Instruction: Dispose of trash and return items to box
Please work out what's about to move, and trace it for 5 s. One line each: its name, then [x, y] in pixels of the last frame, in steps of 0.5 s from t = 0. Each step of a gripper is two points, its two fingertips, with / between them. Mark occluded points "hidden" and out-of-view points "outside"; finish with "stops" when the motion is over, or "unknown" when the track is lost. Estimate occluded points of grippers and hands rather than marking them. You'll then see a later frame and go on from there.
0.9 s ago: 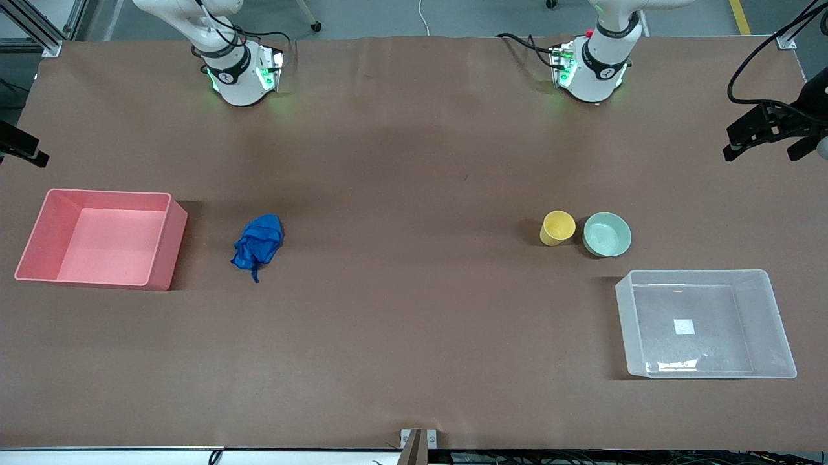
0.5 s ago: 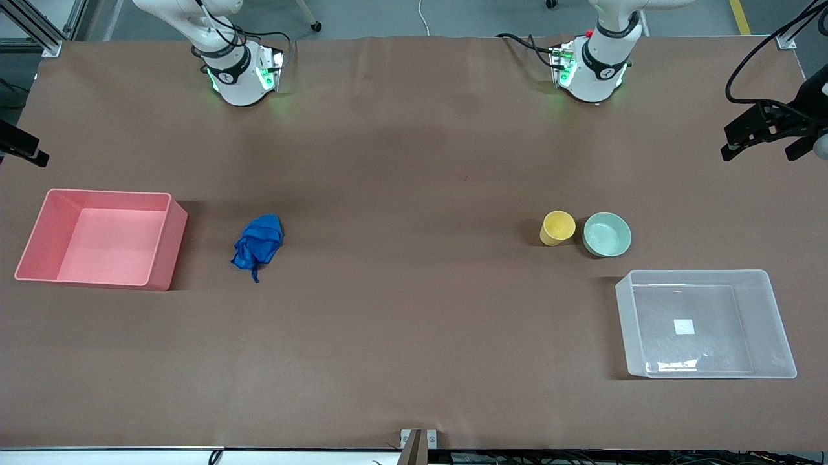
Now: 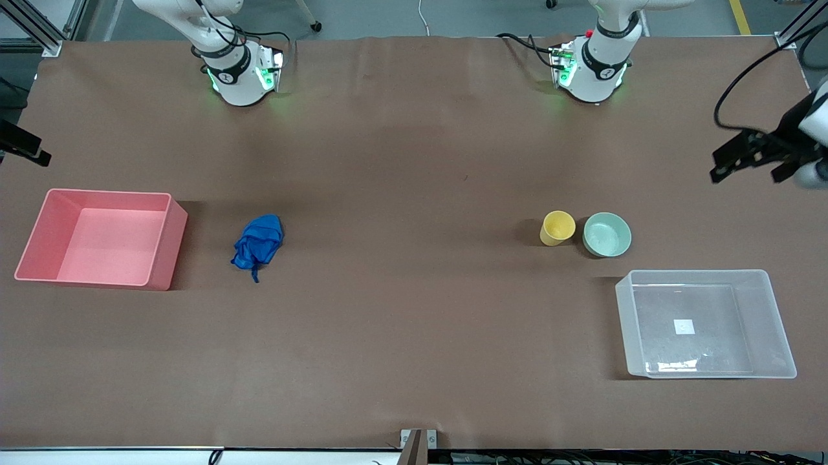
blue crumpled cloth: [257, 244] [257, 244] [257, 244] [258, 244] [245, 235] [134, 195] [61, 209] [115, 233] [133, 242] stops
mint green bowl: [607, 235] [607, 235] [607, 235] [607, 235] [606, 235] [604, 233] [641, 239] [675, 293] [679, 316] [669, 323] [668, 324]
robot's left gripper: [714, 178]/[770, 178] [661, 224]/[707, 224] [617, 245]/[654, 245] [604, 246]/[637, 247] [604, 241]/[626, 241] [619, 235]/[621, 235] [663, 241]/[664, 241] [700, 300]/[702, 299] [689, 318]/[690, 318] [687, 323]/[691, 322] [700, 309]/[733, 310]
robot's right gripper: outside/[47, 161] [120, 212]/[164, 214] [208, 251]/[244, 252] [238, 252]/[260, 251] [245, 244]/[249, 244] [99, 199]/[105, 199] [47, 220]/[52, 220] [113, 247]/[119, 246] [97, 241]/[127, 241] [32, 195]/[78, 204] outside/[49, 163]

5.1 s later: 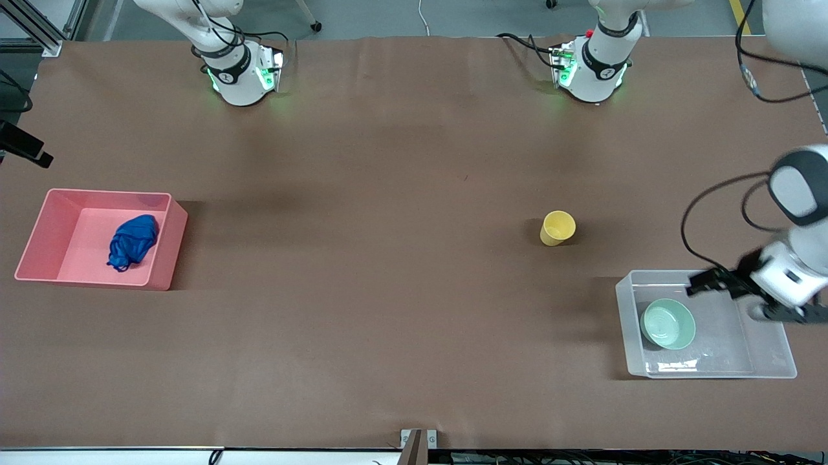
yellow cup: [558, 229] [558, 229] [558, 229] [556, 229] [574, 236] [624, 260] [648, 291] [672, 322] stops
robot's left gripper: [691, 296]/[729, 298] [592, 233]/[629, 238] [557, 229]/[590, 235] [555, 234]/[566, 236] [574, 235]/[575, 235] [655, 278]/[657, 279] [695, 318]/[696, 318] [683, 327]/[694, 326] [713, 329]/[755, 330] [717, 281]/[765, 283] [724, 227]/[778, 230]

